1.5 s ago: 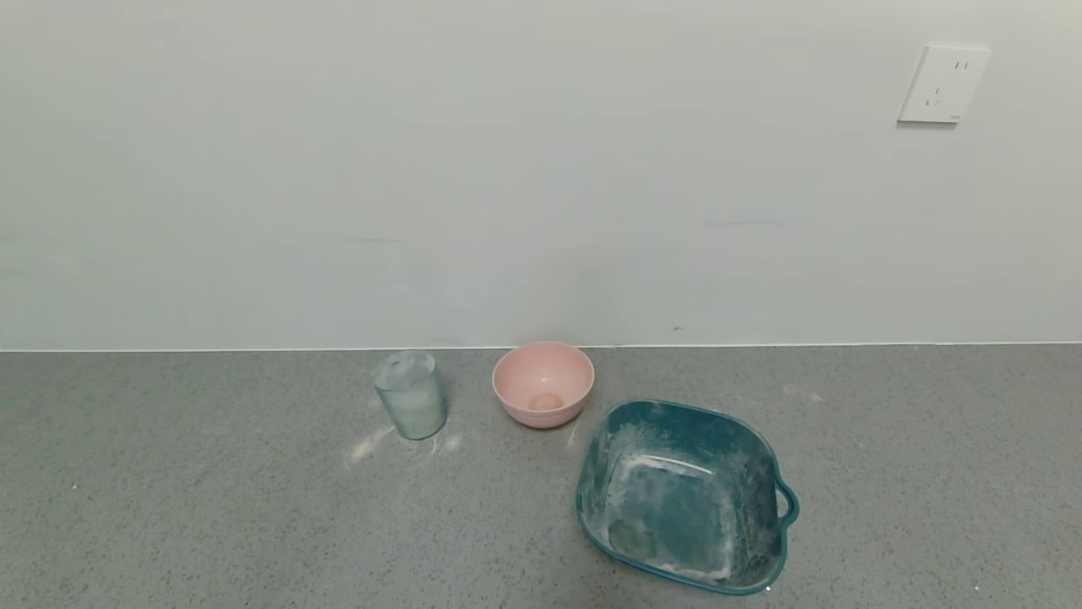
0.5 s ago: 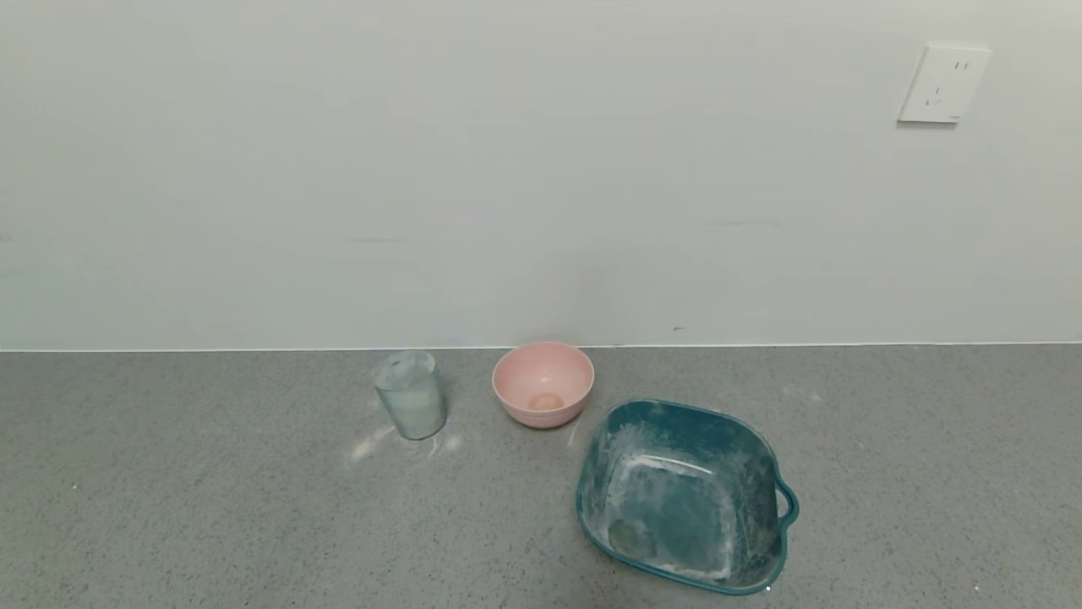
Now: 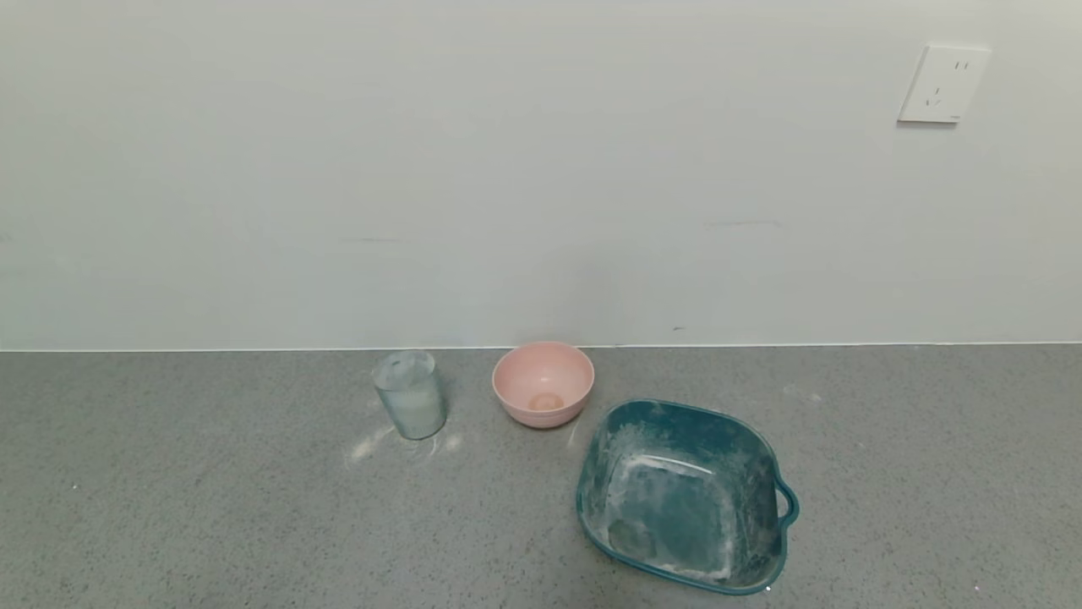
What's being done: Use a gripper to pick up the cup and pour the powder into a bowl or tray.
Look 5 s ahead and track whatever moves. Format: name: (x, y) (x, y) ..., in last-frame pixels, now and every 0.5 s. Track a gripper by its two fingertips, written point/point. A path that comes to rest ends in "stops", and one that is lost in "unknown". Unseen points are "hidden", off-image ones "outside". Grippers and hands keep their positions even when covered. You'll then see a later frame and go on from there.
robot's left gripper: outside (32, 429)/(165, 435) (196, 430)/(295, 437) (280, 448)/(363, 459) (323, 444)/(397, 452) (350, 430)/(419, 434) (363, 412)/(430, 413) (379, 415)/(444, 416) (379, 408)/(444, 407) (384, 400)/(448, 399) (383, 399)/(448, 397)

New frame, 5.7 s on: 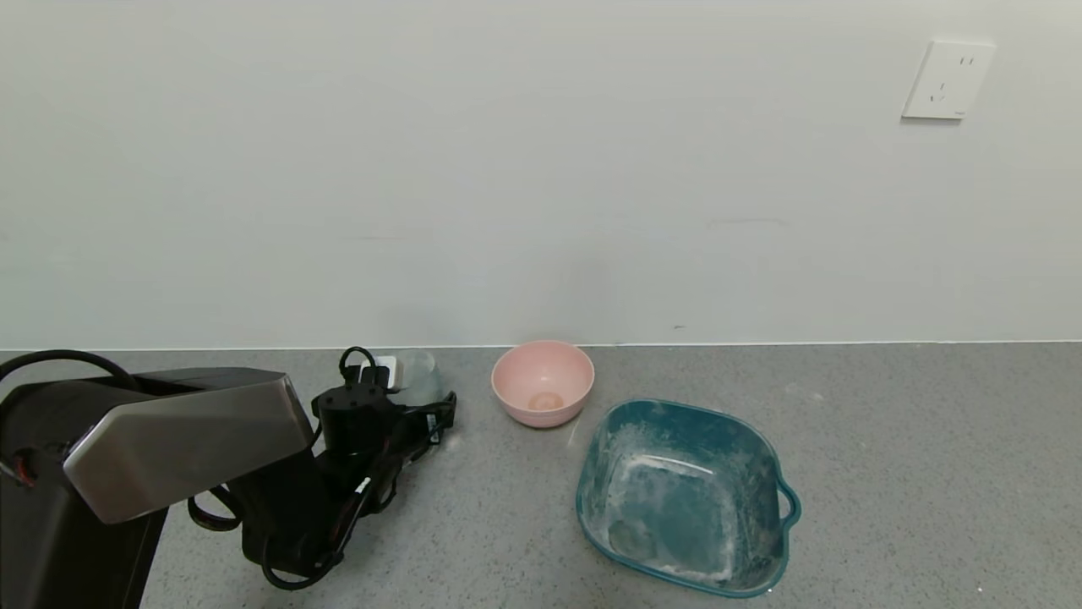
translucent ribbed cup: (411, 396) (412, 394) (411, 392) (412, 388) (419, 364) (432, 328) (446, 297) (470, 305) (493, 313) (509, 318) (510, 319)
robot's left gripper: (384, 397)/(448, 394) (390, 394)/(442, 391) (392, 394)/(441, 391) (390, 393)/(439, 391) (384, 361)/(436, 362) (392, 312)/(444, 323) (428, 285)/(476, 308) (454, 289)/(498, 318) (465, 297)/(505, 333) (478, 309)/(510, 351) (482, 310)/(502, 358)

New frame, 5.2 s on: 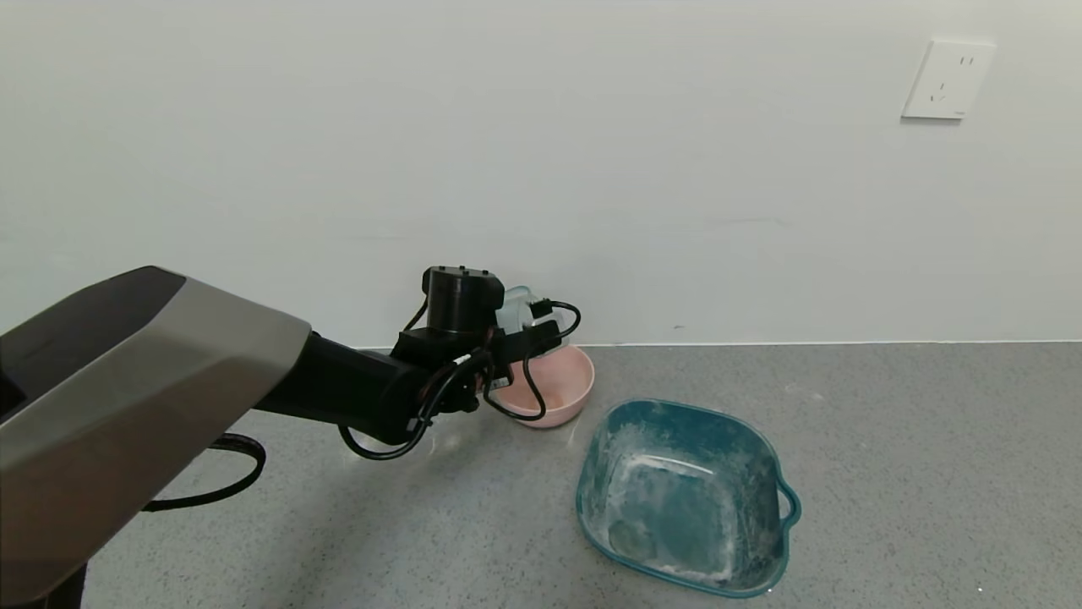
translucent ribbed cup: (511, 320) (510, 318) (506, 321) (502, 325) (500, 330) stops
robot's left gripper: (485, 303)/(501, 351) (485, 298)/(494, 347) (480, 299)/(483, 349) (477, 300)/(475, 350) (482, 299)/(477, 350) (490, 300)/(477, 351) (492, 294)/(478, 344) (490, 296)/(476, 347) stops

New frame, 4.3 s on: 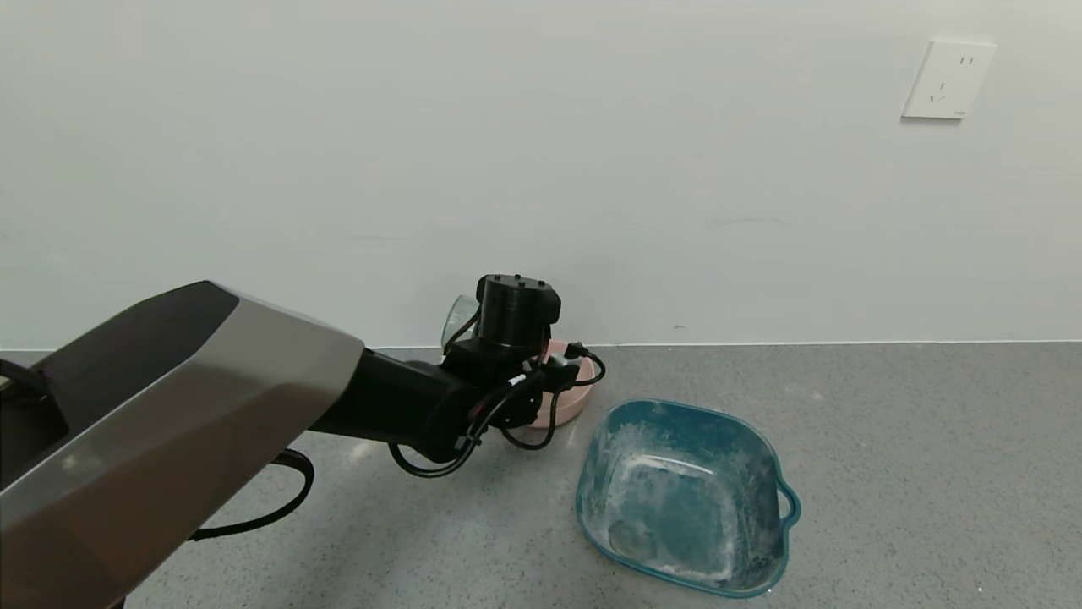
translucent ribbed cup: (497, 335) (495, 337) (496, 338) (494, 337) (485, 332) (468, 327) (435, 332) (400, 338) (372, 344) (362, 356) (366, 362)
robot's left gripper: (489, 299)/(473, 350) (488, 300)/(473, 351) (490, 303)/(474, 353) (486, 305)/(475, 355) (469, 302)/(473, 354) (436, 307)/(464, 357) (358, 321)/(403, 367) (339, 333)/(395, 370) (335, 338)/(397, 360) (338, 358)/(397, 371) (342, 358)/(399, 364)

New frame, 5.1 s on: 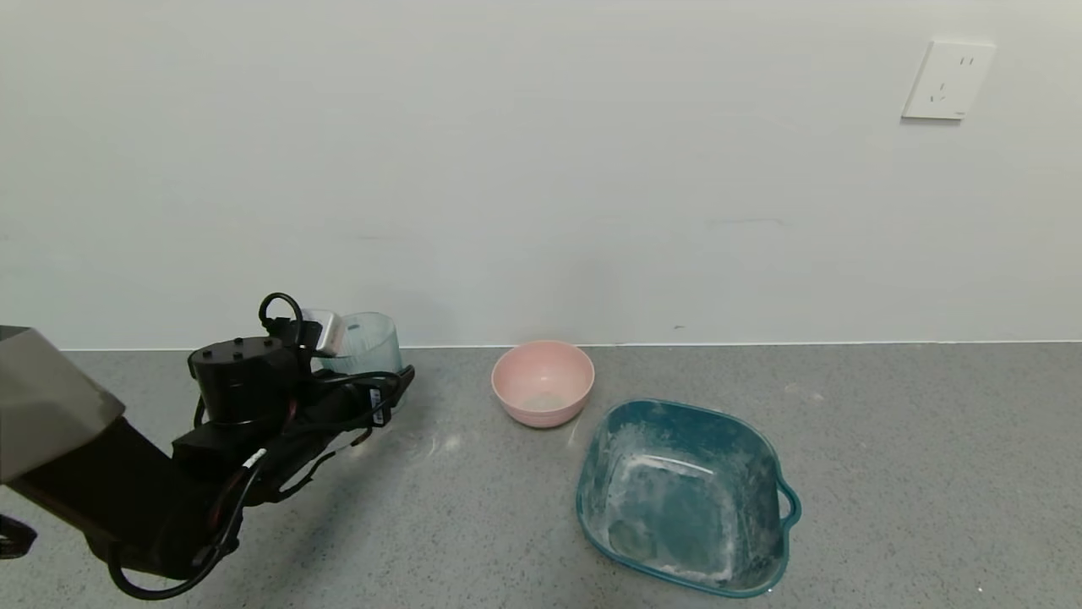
translucent ribbed cup: (367, 364) (383, 384) (391, 397) (396, 406) stops
robot's left gripper: (348, 365)/(403, 368) (368, 386)/(418, 387) (374, 398)/(424, 399) (379, 405)/(428, 405) (379, 408)/(431, 409) (375, 409)/(434, 410) (341, 398)/(411, 402) (206, 364)/(308, 366) outside/(68, 473) outside outside

